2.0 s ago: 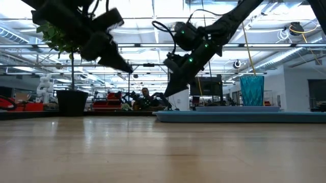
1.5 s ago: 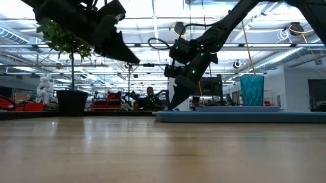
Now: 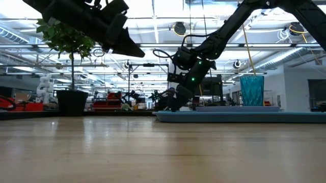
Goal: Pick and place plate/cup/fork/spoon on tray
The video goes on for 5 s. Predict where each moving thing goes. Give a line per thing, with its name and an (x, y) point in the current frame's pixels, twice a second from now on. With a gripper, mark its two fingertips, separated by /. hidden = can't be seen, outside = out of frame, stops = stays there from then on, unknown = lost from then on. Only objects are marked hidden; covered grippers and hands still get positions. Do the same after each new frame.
robot's left gripper: (144, 56)/(145, 55) (145, 54)/(145, 54) (145, 54)/(145, 54) (145, 54)/(145, 54) (146, 51)/(147, 50) (147, 49)/(148, 48) (147, 48)/(148, 48) (147, 48)/(148, 48) (148, 47)/(148, 46) (149, 44)/(150, 43) (150, 42)/(150, 42)
robot's right gripper: (175, 111)/(175, 111) (181, 118)/(181, 118) (185, 118)/(185, 118) (185, 106)/(185, 106) (187, 108)/(187, 108) (186, 114)/(186, 114) (188, 116)/(188, 116) (190, 117)/(190, 117) (187, 116)/(187, 116) (185, 112)/(185, 112) (185, 116)/(185, 116)

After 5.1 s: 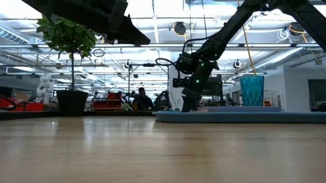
robot's left gripper: (150, 43)/(150, 42) (150, 43)/(150, 42) (150, 43)/(150, 43) (150, 43)/(150, 43) (149, 43)/(150, 43) (149, 43)/(150, 43) (150, 43)/(150, 43) (150, 42)/(151, 42) (153, 37)/(153, 36) (144, 20)/(143, 17) (134, 10)/(134, 7)
robot's right gripper: (185, 116)/(185, 116) (188, 117)/(188, 117) (188, 118)/(188, 118) (188, 117)/(188, 117) (188, 115)/(188, 115) (187, 115)/(187, 115) (185, 114)/(186, 114) (184, 78)/(184, 78) (229, 47)/(228, 49) outside/(305, 66) outside

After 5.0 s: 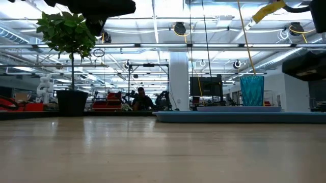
metal spoon with teal handle: hidden (322, 151) hidden (248, 76) (209, 64) (197, 60) (194, 55) (190, 43) (187, 34) hidden hidden
robot's left gripper: (134, 10)/(134, 7) outside outside outside (187, 62)/(198, 52) (183, 73)/(189, 69) (178, 62)/(178, 62) (170, 63)/(170, 63) (178, 32)/(178, 32) outside outside
robot's right gripper: outside outside outside (253, 71)/(252, 71) (217, 66)/(217, 66) (203, 58)/(203, 58) (200, 57)/(200, 57) (188, 24)/(188, 16) outside outside outside

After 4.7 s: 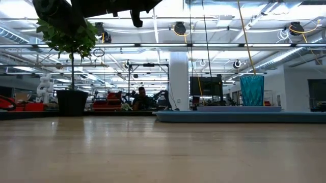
metal spoon with teal handle: hidden hidden hidden hidden (139, 111) (134, 114) (130, 117) stops
robot's left gripper: outside outside outside outside (179, 2)/(179, 1) (156, 40)/(157, 39) (125, 88)/(126, 89) (130, 105)/(128, 108) (129, 114)/(125, 117) (133, 117)/(126, 121) (127, 121)/(126, 121)
robot's right gripper: outside outside outside outside outside (192, 8)/(192, 8) (195, 21)/(195, 21) (196, 26)/(196, 26) (195, 32)/(195, 32) (197, 34)/(197, 34) (203, 19)/(203, 19)

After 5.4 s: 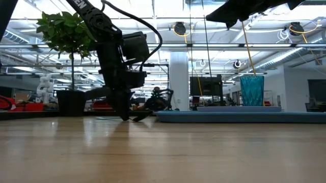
metal spoon with teal handle: (126, 117) (124, 116) (133, 99) (161, 77) (168, 67) (173, 55) (174, 66) (171, 92) (170, 101) (168, 107) (168, 109)
robot's left gripper: (125, 121)/(124, 121) (125, 118)/(124, 119) (135, 102)/(135, 102) (167, 76)/(167, 76) (171, 69)/(171, 69) (176, 49)/(176, 49) (182, 57)/(183, 57) (173, 83)/(173, 83) (173, 99)/(173, 99) (169, 104)/(170, 104) (169, 107)/(170, 106)
robot's right gripper: (207, 18)/(207, 18) (208, 19)/(208, 19) (209, 20)/(209, 20) (208, 18)/(208, 18) (209, 21)/(209, 21) (211, 12)/(211, 12) (219, 0)/(219, 0) (221, 1)/(221, 1) outside outside outside

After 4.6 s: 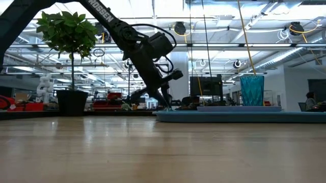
robot's left gripper: (169, 105)/(170, 105) (169, 107)/(170, 107) (167, 108)/(170, 107) (166, 108)/(170, 106) (183, 93)/(187, 90) (185, 101)/(186, 100) (183, 112)/(184, 112) (179, 113)/(179, 113) (175, 112)/(176, 112) (181, 108)/(181, 108) (178, 111)/(178, 111)

